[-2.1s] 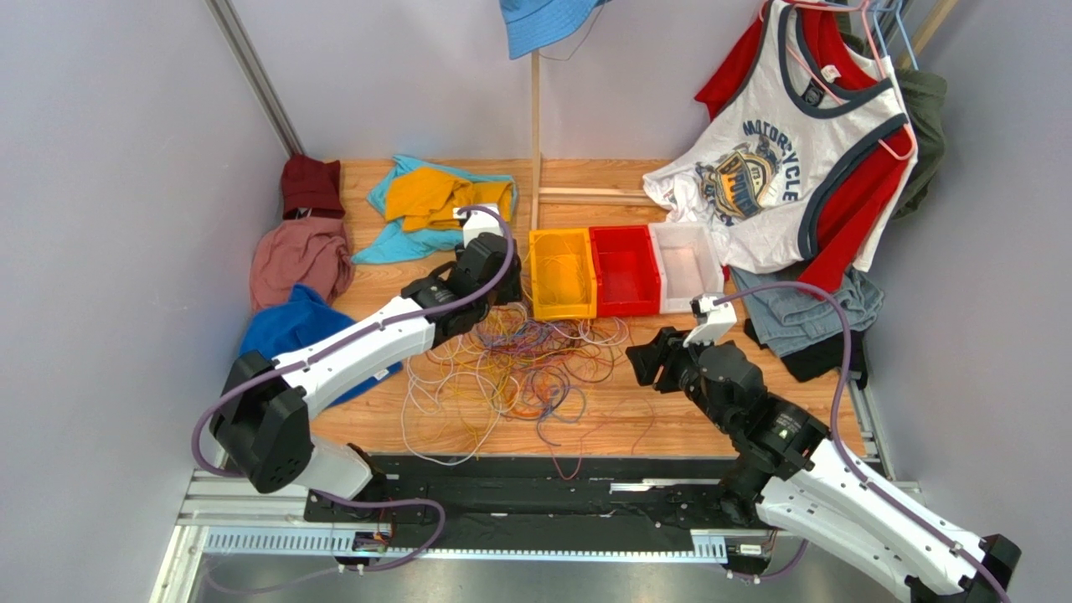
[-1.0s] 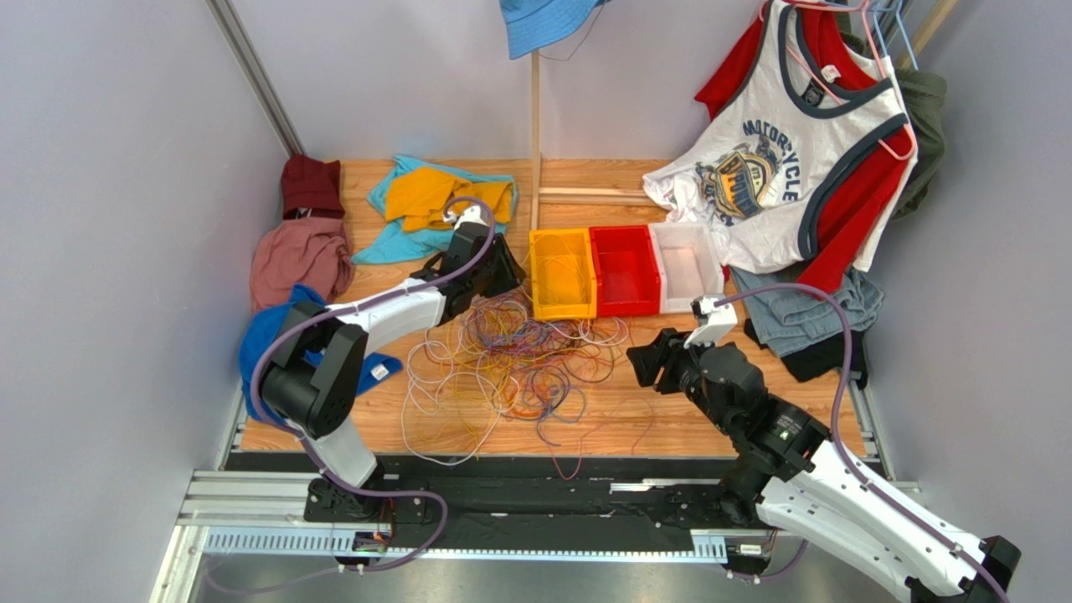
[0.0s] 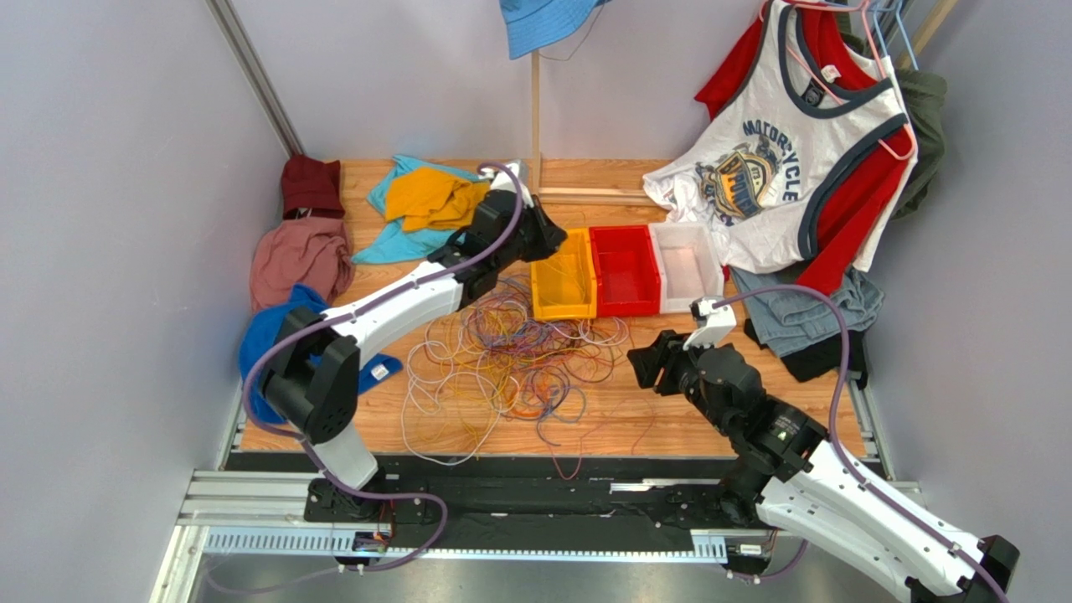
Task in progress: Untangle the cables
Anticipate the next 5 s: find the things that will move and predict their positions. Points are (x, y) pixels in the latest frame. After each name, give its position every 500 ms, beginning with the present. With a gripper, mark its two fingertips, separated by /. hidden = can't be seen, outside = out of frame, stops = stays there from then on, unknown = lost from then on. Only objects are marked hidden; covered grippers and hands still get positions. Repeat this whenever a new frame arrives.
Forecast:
yellow cable: (528, 303) (546, 288) (558, 280) stops
pink cable: (578, 407) (578, 407) (578, 407) (578, 407) (578, 407) (578, 407) (578, 407) (581, 407) (543, 385) (479, 352) (489, 355)
orange cable: (529, 384) (529, 384) (529, 384) (529, 384) (529, 384) (529, 384) (529, 384) (529, 384) (513, 383) (457, 371) (462, 384)
robot's left gripper: (562, 233)/(562, 233) (557, 256)/(557, 256) (562, 254)/(562, 254) (543, 261)/(565, 264) (532, 238)/(561, 240) (488, 289)/(511, 288) (476, 357)/(514, 358) (498, 395)/(537, 399) (505, 359)/(505, 359) (395, 284)/(395, 284) (437, 302)/(437, 302)
robot's right gripper: (630, 352)/(651, 350) (631, 352)/(652, 351) (630, 354)/(651, 352) (630, 354)/(650, 352) (631, 354)/(651, 352) (615, 366)/(635, 363) (607, 372)/(628, 369) (623, 362)/(644, 360) (629, 365)/(649, 363) (614, 368)/(632, 365) (553, 375)/(572, 363)

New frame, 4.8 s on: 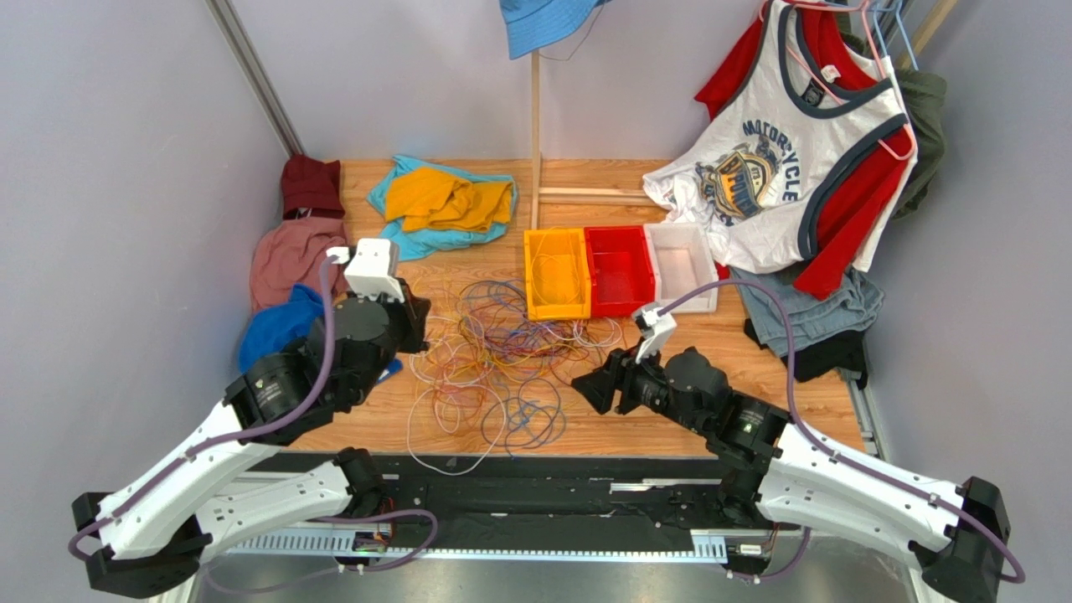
pink cable: (487, 355) (491, 356) (492, 357) (492, 357) (513, 345) (576, 293) (619, 239) (712, 191) (674, 192) (664, 211) (661, 220)
orange cable: (461, 382) (465, 390) (467, 394) (467, 394) (467, 401) (472, 409) stops
robot's left gripper: (429, 300)/(429, 300) (458, 303)/(458, 303) (466, 305)/(466, 305) (463, 305)/(463, 305) (407, 314)/(458, 313) (404, 339)/(452, 333) (421, 344)/(465, 339) (420, 364)/(462, 354) (457, 332)/(489, 349) (504, 354)/(535, 388) (519, 329)/(553, 359)
robot's right gripper: (574, 380)/(593, 371) (493, 357)/(509, 341) (454, 370)/(470, 351) (463, 345)/(463, 345) (525, 311)/(525, 311) (641, 221)/(641, 221) (709, 136)/(709, 136) (846, 61)/(846, 61) (748, 104)/(748, 104) (738, 122)/(738, 122) (722, 136)/(722, 136)

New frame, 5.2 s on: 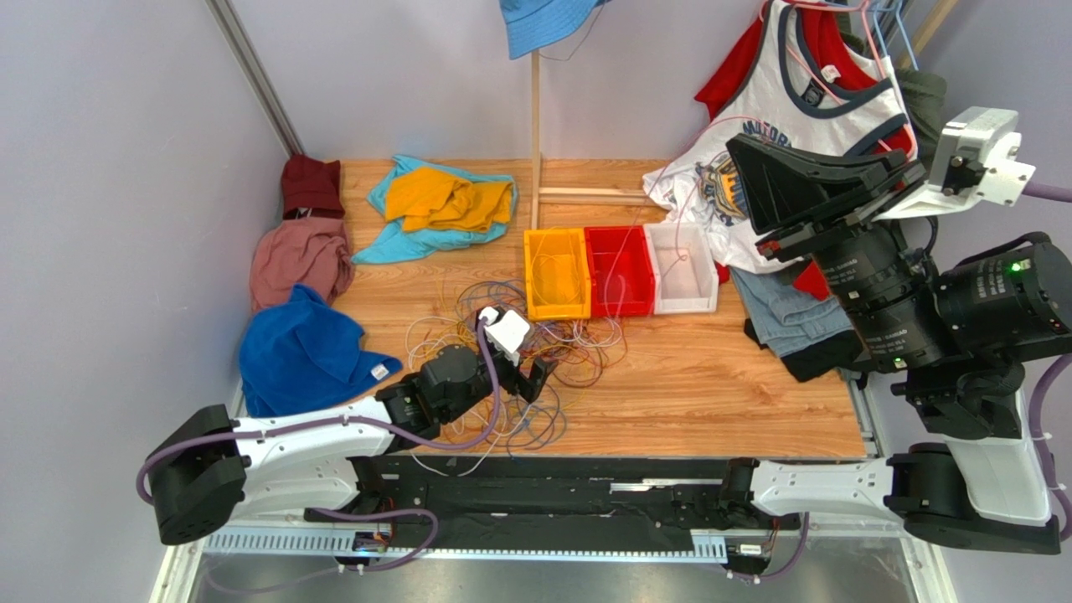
pink cable: (660, 223) (663, 223) (658, 231) (625, 213) (610, 256) (614, 300) (619, 235) (618, 186) (604, 197) (614, 198) (613, 178)
robot's left gripper: (522, 328)/(556, 359) (537, 338)/(564, 370) (567, 350)/(567, 350) (542, 220)/(542, 220) (602, 230)/(602, 230) (613, 279)/(613, 279) (626, 211)/(626, 211) (612, 144)/(612, 144) (619, 176)/(619, 176) (624, 183)/(624, 183) (628, 185)/(628, 185)
robot's right gripper: (733, 135)/(733, 135) (740, 136)/(740, 136) (732, 146)/(732, 146) (723, 177)/(723, 177) (636, 277)/(636, 277) (615, 309)/(615, 309) (645, 215)/(645, 215) (650, 109)/(650, 109) (621, 125)/(621, 125) (628, 125)/(628, 125) (632, 109)/(632, 109)

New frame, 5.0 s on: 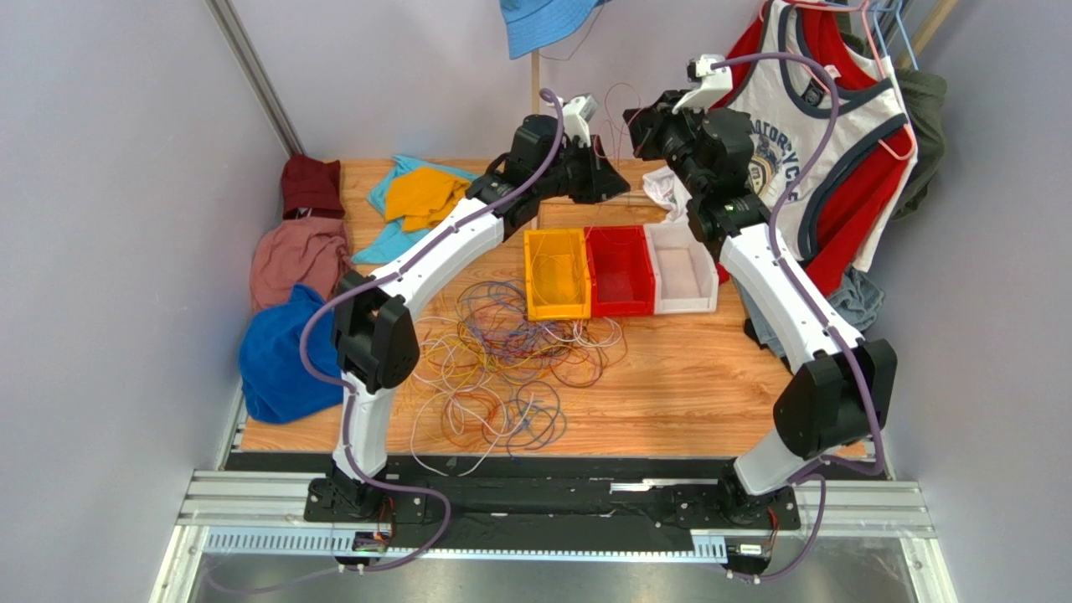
pink cable: (613, 176) (609, 207) (607, 245) (608, 250) (608, 237) (608, 233) (611, 234) (618, 256) (618, 268) stops
robot's left gripper: (628, 186)/(628, 186) (625, 196)/(625, 196) (614, 192)/(614, 192) (600, 179)/(600, 179) (602, 164)/(602, 164) (612, 166)/(612, 166) (630, 157)/(630, 157) (646, 197)/(646, 197) (629, 217)/(648, 221) (605, 197)/(626, 202) (521, 268)/(563, 274)
robot's right gripper: (632, 109)/(632, 109) (621, 171)/(621, 171) (609, 226)/(609, 226) (600, 232)/(600, 232) (616, 233)/(616, 233) (609, 242)/(623, 244) (634, 276)/(648, 280) (658, 310)/(671, 313) (653, 320)/(667, 323) (654, 314)/(667, 317) (625, 331)/(637, 331)

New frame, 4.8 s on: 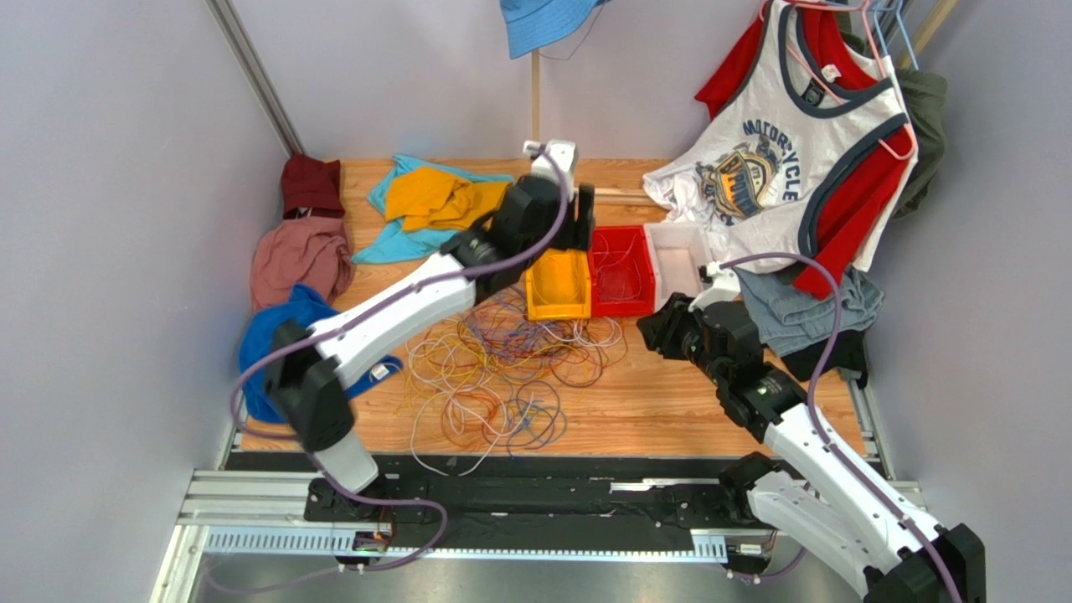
orange cable: (472, 409) (472, 409) (472, 409) (472, 409) (472, 409) (538, 329) (633, 207) (605, 243) (623, 219) (635, 195) (631, 196)
robot's left gripper: (561, 213)/(595, 220) (475, 348)/(519, 352) (449, 370)/(491, 369) (426, 397)/(466, 386) (407, 406)/(444, 392) (410, 405)/(447, 393) (425, 391)/(461, 381) (437, 395)/(473, 387) (441, 396)/(477, 388) (445, 400)/(481, 393) (449, 406)/(485, 399)
robot's right gripper: (639, 321)/(652, 322) (620, 343)/(632, 342) (621, 352)/(632, 350) (537, 422)/(554, 403) (501, 417)/(521, 400) (535, 321)/(535, 321) (639, 216)/(639, 216) (664, 208)/(664, 208) (656, 184)/(656, 184) (673, 108)/(673, 108) (664, 97)/(664, 97)

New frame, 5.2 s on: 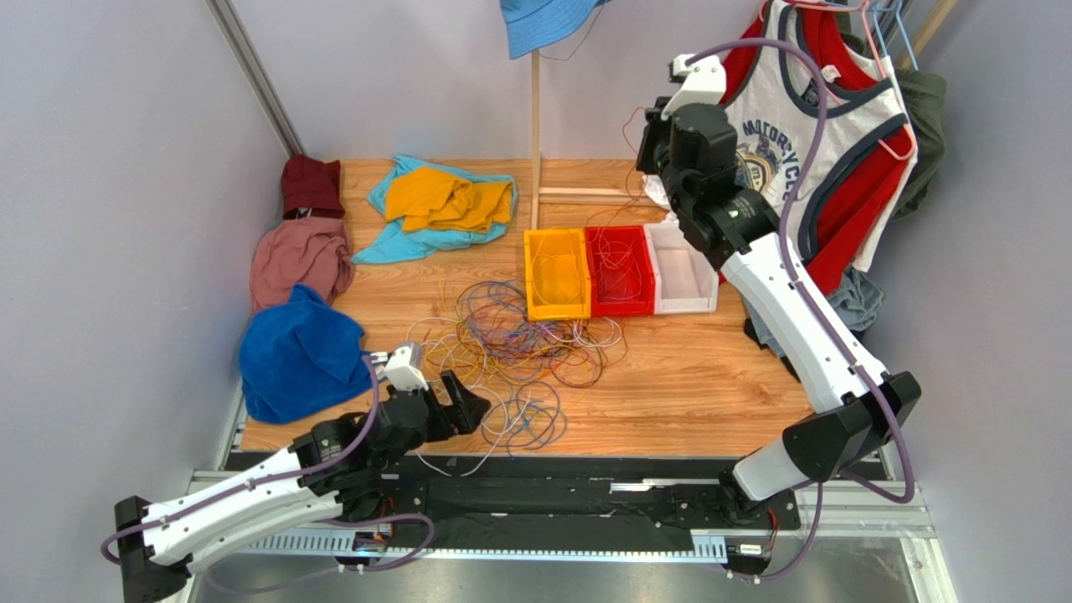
orange cable: (625, 204) (617, 245) (616, 263) stops
white cable: (477, 405) (477, 405) (477, 405) (477, 405) (477, 405) (477, 405) (477, 405) (499, 386) (540, 362) (556, 363) (561, 363)
robot's left gripper: (451, 408)/(487, 402) (455, 408)/(491, 402) (458, 411)/(494, 405) (455, 409)/(491, 403) (444, 394)/(484, 388) (441, 365)/(487, 357) (397, 383)/(440, 367) (396, 385)/(438, 369) (412, 370)/(452, 358) (490, 354)/(526, 370) (539, 363)/(564, 390)
robot's right gripper: (652, 127)/(652, 127) (648, 190)/(648, 190) (636, 257)/(636, 257) (633, 246)/(657, 248) (586, 340)/(604, 335) (535, 432)/(556, 411) (470, 446)/(491, 419) (492, 385)/(492, 385) (722, 198)/(722, 198) (683, 238)/(683, 238) (704, 239)/(704, 239)

